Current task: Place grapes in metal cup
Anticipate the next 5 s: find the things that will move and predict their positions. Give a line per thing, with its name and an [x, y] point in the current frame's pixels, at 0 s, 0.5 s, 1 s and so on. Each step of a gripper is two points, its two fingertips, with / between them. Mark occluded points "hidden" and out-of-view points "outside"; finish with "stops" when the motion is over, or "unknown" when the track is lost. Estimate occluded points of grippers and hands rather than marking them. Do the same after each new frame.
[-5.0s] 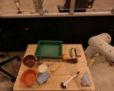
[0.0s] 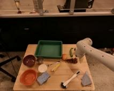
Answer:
bunch of red grapes: [71, 61] [71, 61] [71, 60] [71, 60] [71, 60] [70, 60] [70, 60] [70, 59] [70, 59] stops
robot's right gripper: [80, 62]/[72, 54] [80, 63]/[71, 55] [79, 63]/[70, 56] [78, 64]/[70, 56] [78, 64]/[70, 57] [78, 65]/[70, 57] [77, 64]/[71, 58] [75, 62]/[73, 61] [74, 61]/[74, 61] [74, 60]/[74, 59] [72, 58]/[72, 58]

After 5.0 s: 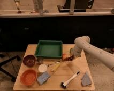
bunch of red grapes: [69, 59] [66, 58] [63, 58] [60, 58] [57, 57] [54, 57] [51, 56] [48, 56] [45, 56] [42, 55] [38, 55]
robot's right gripper: [72, 58]/[72, 58] [69, 57]/[69, 56] [66, 56]/[65, 56] [60, 55]/[60, 55] [56, 55]/[55, 55] [51, 54]/[50, 54] [46, 53]/[45, 53] [43, 53]/[42, 52] [41, 53]/[41, 53] [41, 53]/[40, 53] [41, 54]/[39, 53]

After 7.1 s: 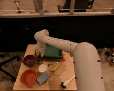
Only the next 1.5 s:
robot's right gripper: [39, 56]/[39, 56] [40, 57]/[39, 57] [41, 58]/[38, 58] [44, 59]/[35, 56]

